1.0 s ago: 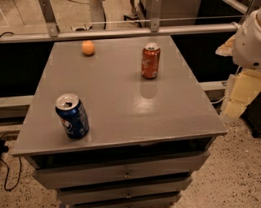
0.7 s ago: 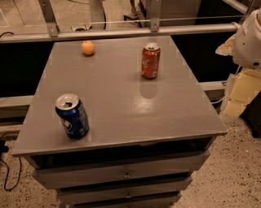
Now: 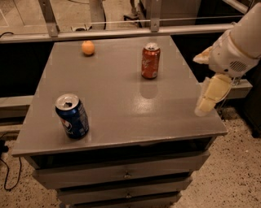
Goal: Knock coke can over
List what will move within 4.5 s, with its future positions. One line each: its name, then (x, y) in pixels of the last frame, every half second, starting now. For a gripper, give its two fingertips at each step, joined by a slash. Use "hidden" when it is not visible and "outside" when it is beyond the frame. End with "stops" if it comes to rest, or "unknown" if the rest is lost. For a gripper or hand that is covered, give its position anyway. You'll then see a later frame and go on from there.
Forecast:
red coke can: (150, 61) (150, 61) (150, 61) (150, 61) (150, 62) (147, 64) (139, 71) (135, 83) (132, 96) (131, 96)
robot gripper: (194, 60)/(200, 113) (179, 60)/(181, 104) (167, 57)/(168, 96) (158, 55)/(159, 91) (154, 55)/(157, 89) (150, 56)/(157, 89) (141, 57)/(155, 91) (139, 52)/(157, 88) (137, 46)/(159, 84) (143, 46)/(162, 84)

